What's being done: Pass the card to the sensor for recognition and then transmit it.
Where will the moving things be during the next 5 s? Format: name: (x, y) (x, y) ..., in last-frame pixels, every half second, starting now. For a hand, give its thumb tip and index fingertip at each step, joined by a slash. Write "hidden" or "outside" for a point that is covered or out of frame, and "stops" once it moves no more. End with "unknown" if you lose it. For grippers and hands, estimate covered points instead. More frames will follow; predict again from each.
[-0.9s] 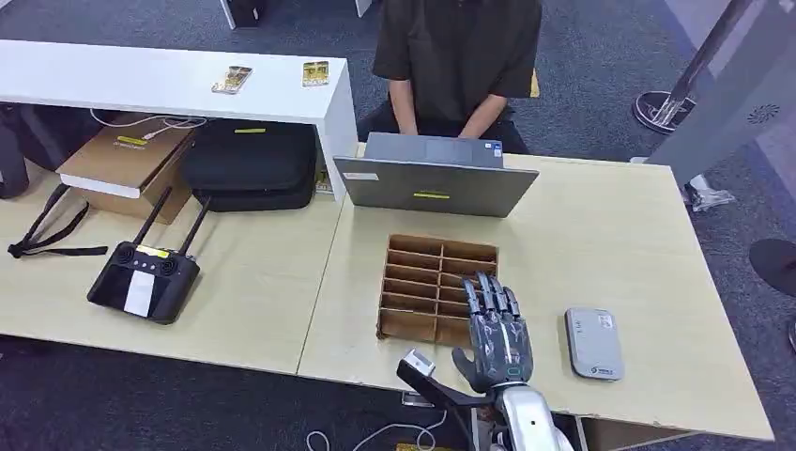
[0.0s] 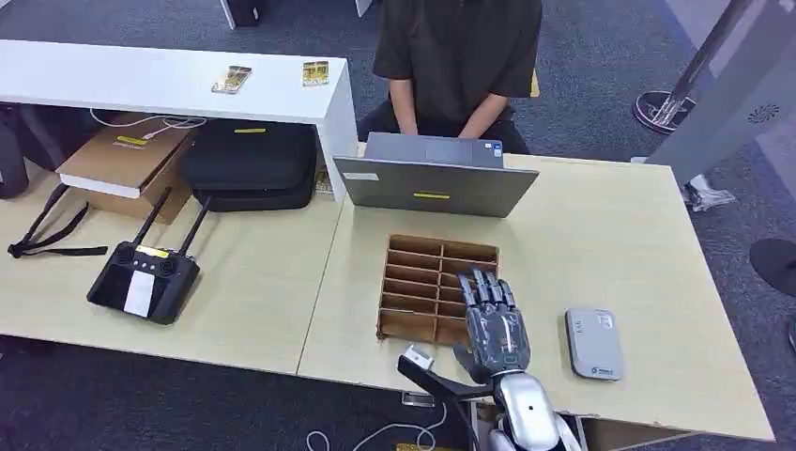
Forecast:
gold card: hidden hidden hidden hidden hidden hidden hidden (476, 305) (520, 311) (610, 311) (700, 310)
robot hand: (456, 348)/(463, 277) (457, 355)/(462, 288) (459, 351)/(464, 285) (461, 343)/(467, 273) (459, 350)/(465, 279) (460, 339)/(463, 291) (461, 325)/(463, 302) (466, 318)/(467, 301) (514, 318)/(515, 301) (616, 320)/(622, 308) (718, 322)/(729, 316)

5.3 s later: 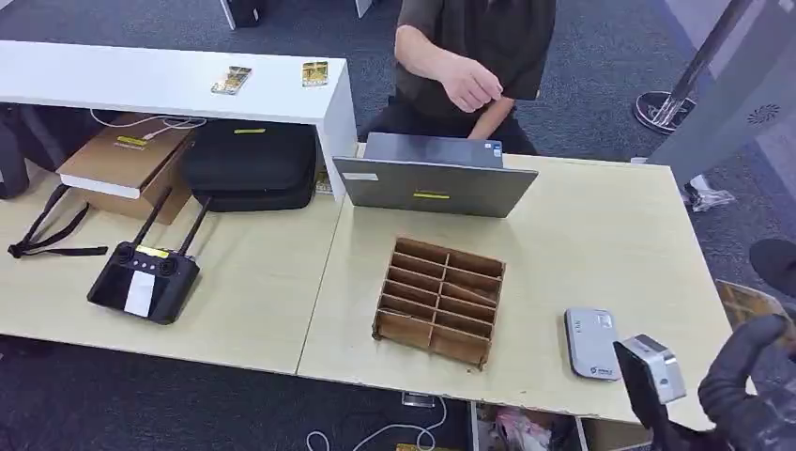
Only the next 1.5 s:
gold card: (754, 310) (676, 227) (580, 158) (526, 126)
robot hand: (779, 323)/(794, 320) (692, 232)/(704, 223) (590, 159)/(599, 147) (531, 127)/(538, 113)
human hand: (501, 88)/(497, 98) (517, 98)/(513, 112) (534, 113)/(525, 128) (522, 113)/(516, 128)

